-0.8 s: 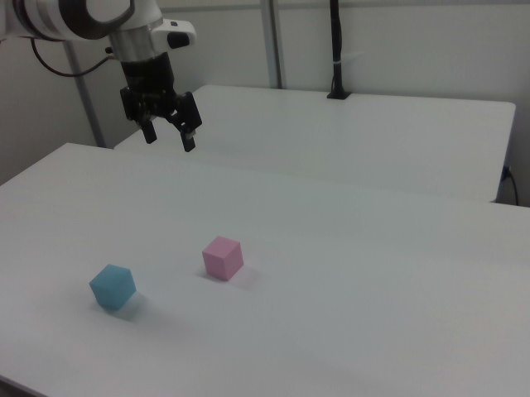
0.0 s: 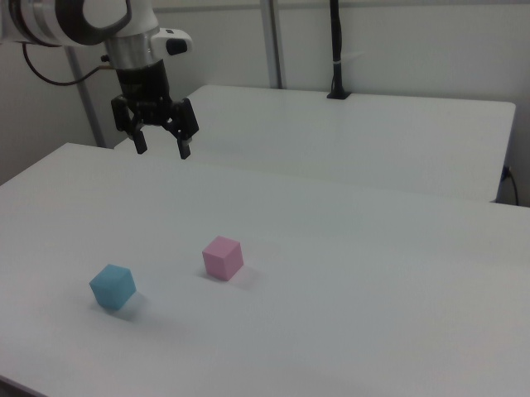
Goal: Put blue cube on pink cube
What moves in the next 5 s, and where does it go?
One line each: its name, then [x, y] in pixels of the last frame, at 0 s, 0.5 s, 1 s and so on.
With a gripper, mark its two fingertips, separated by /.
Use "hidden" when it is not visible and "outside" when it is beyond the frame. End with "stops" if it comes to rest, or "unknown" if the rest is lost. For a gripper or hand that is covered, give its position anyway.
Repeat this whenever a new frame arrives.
blue cube: [113, 287] [113, 287] [113, 287] [113, 287] [113, 287] [113, 287] [113, 287] [113, 287] [113, 287] [121, 271] [135, 246]
gripper: [186, 157]/[146, 153] [182, 161]/[142, 157] [174, 166]/[134, 161] [155, 171]/[116, 166] [141, 199]/[107, 191] [120, 232]/[90, 225] [113, 260]/[83, 254] [116, 282]/[86, 274] [123, 282]/[93, 276] [127, 289]/[103, 284] [129, 275]/[109, 272]

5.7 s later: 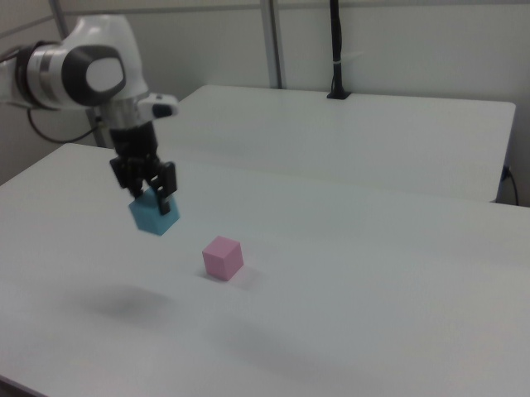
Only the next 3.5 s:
blue cube: [154, 211] [180, 202] [206, 193] [210, 208] [213, 219] [215, 227] [216, 234] [216, 234]
gripper: [167, 214]/[146, 210] [195, 194]/[173, 190] [218, 194]/[197, 191] [224, 212]/[204, 209] [225, 224]/[206, 220] [227, 232]/[207, 229] [231, 233]/[202, 227] [228, 206]/[199, 198]

